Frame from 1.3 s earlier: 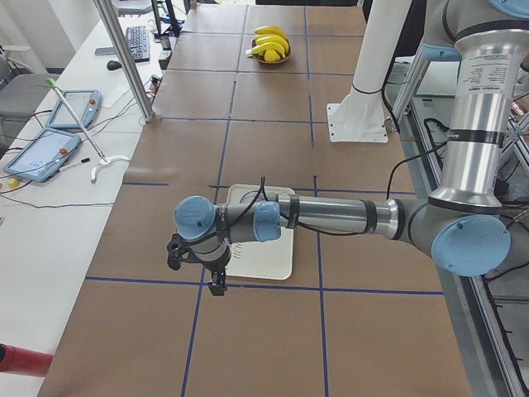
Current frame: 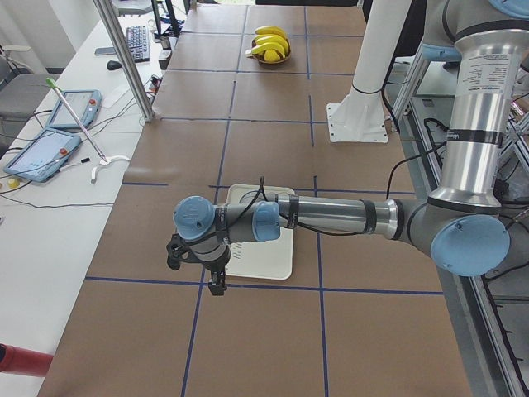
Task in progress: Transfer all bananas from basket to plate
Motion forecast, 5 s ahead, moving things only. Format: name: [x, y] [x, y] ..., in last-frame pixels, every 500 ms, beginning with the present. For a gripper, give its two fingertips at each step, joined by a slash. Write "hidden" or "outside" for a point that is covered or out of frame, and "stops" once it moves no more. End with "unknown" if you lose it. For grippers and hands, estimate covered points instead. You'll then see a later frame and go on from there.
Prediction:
robot's right gripper: outside outside [255, 1]/outside [263, 8]/[263, 3] [271, 21]/[271, 16] [275, 28]/[274, 22] [276, 31]/[275, 25] [277, 34]/[276, 27] [278, 35]/[277, 29] [277, 36]/[277, 32] [277, 31]/[276, 29]

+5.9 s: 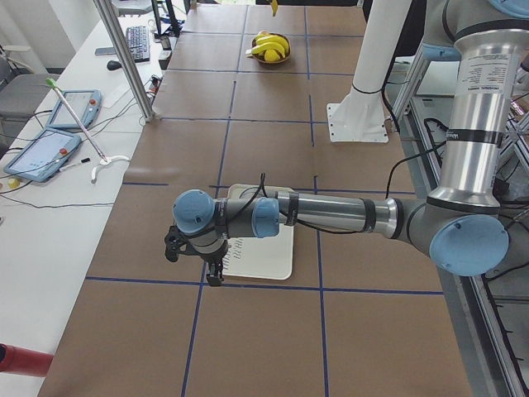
yellow banana: [266, 2] [247, 2] [240, 15] [243, 37] [256, 57] [268, 76] [270, 77] [270, 78] [270, 78] [270, 78] [266, 82]
robot's left gripper: [221, 279]/[223, 248] [214, 270]/[219, 240] [210, 224]/[216, 199] [218, 167]/[219, 144] [227, 128]/[224, 106] [234, 105]/[230, 84] [246, 91]/[242, 70] [253, 84]/[249, 64] [255, 84]/[251, 64] [256, 78]/[254, 67] [257, 76]/[256, 68]
robot's right gripper: [270, 3]/[268, 1] outside [239, 17]/[238, 16] [250, 40]/[249, 39] [263, 67]/[263, 67] [271, 79]/[271, 79] stops

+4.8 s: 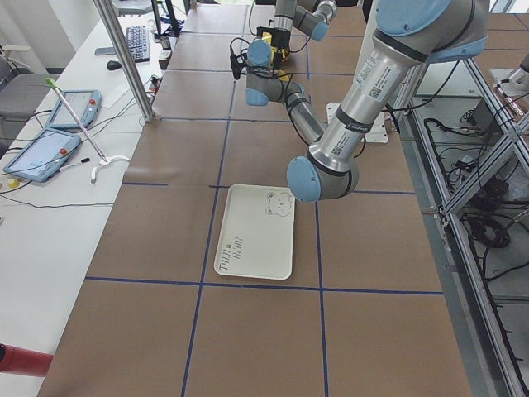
yellow banana: [270, 78] [261, 87] [252, 99] [251, 152] [249, 206] [249, 239] [249, 253] stops
robot's left gripper: [257, 76]/[256, 67] [257, 77]/[256, 69] [244, 99]/[243, 92] [229, 147]/[228, 140] [233, 216]/[231, 208] [234, 246]/[232, 238] [235, 255]/[233, 246] [235, 257]/[230, 235] [229, 227]/[226, 204] [227, 195]/[224, 173] [235, 180]/[230, 160]
robot's right gripper: [274, 80]/[273, 81] [275, 75]/[274, 76] [277, 66]/[275, 68] [266, 56]/[266, 58] [260, 54]/[261, 54] [259, 53]/[260, 54] [258, 53]/[260, 53] [257, 51]/[259, 52] [254, 43]/[257, 42] [263, 39]/[263, 34] [273, 38]/[271, 31]

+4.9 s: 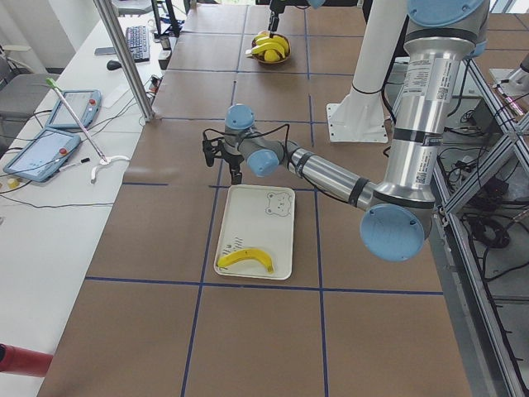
yellow banana: [274, 41] [274, 41] [274, 41] [273, 41] [273, 39] [272, 38] [270, 40] [264, 47] [258, 53] [257, 64] [267, 79]
robot's left gripper: [234, 183]/[229, 162] [237, 174]/[232, 155] [239, 172]/[234, 152] [240, 172]/[235, 152] [240, 171]/[235, 152] [240, 171]/[236, 151] [241, 170]/[236, 151] [242, 168]/[237, 149] [243, 142]/[238, 123] [247, 112]/[241, 92] [254, 92]/[248, 72]
robot's right gripper: [271, 38]/[269, 31] [276, 40]/[274, 33] [277, 42]/[276, 35] [277, 43]/[276, 36] [277, 43]/[277, 37] [276, 41]/[276, 38] [272, 27]/[272, 25] [265, 14]/[264, 14] [255, 42]/[255, 41] [260, 64]/[260, 64] [269, 75]/[268, 76]

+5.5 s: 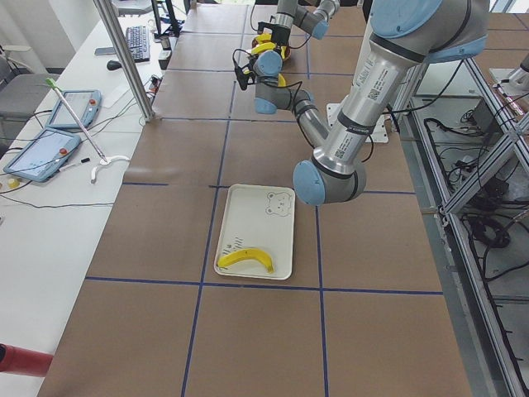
yellow banana: [269, 79] [271, 78] [272, 77] [272, 85] [266, 127] [260, 169] [254, 207] [254, 219] [253, 231] [251, 236] [250, 237]
robot's left gripper: [259, 87]/[252, 67] [263, 84]/[257, 64] [261, 80]/[257, 68] [259, 79]/[256, 71] [245, 110]/[243, 102] [235, 170]/[233, 162] [244, 213]/[241, 206] [244, 230]/[242, 223] [243, 237]/[240, 230] [242, 242]/[237, 223] [238, 217]/[235, 196]
robot's right gripper: [271, 76]/[270, 76] [273, 75]/[272, 75] [274, 75]/[273, 75] [277, 68]/[275, 70] [276, 65]/[274, 67] [273, 63]/[272, 65] [273, 64]/[271, 65] [273, 63]/[271, 65] [272, 63]/[271, 65] [271, 62]/[270, 64] [268, 53]/[269, 53]

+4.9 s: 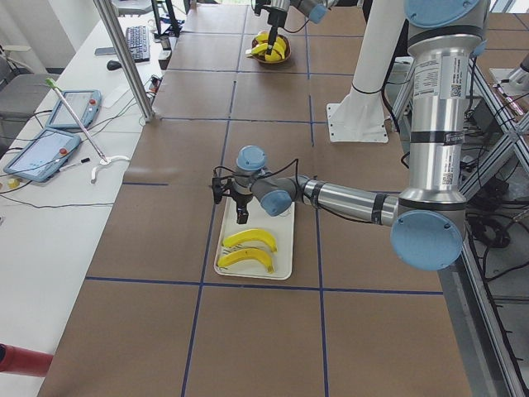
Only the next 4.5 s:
yellow banana: [268, 48] [268, 48] [268, 48] [268, 48] [268, 48] [268, 48] [267, 47] [267, 45] [264, 39] [260, 31]
robot's left gripper: [239, 223]/[236, 202] [235, 205]/[233, 184] [234, 197]/[232, 176] [236, 196]/[233, 175] [236, 198]/[233, 177] [236, 198]/[233, 178] [236, 197]/[234, 177] [236, 197]/[234, 176] [236, 196]/[234, 175] [234, 189]/[232, 168]
robot's right gripper: [268, 56]/[268, 56] [274, 44]/[276, 42] [275, 39]/[279, 36] [272, 40]/[277, 38] [273, 43]/[278, 40] [275, 48]/[280, 44] [276, 51]/[280, 47] [276, 50]/[278, 48] [273, 40]/[275, 39] [263, 38]/[264, 38]

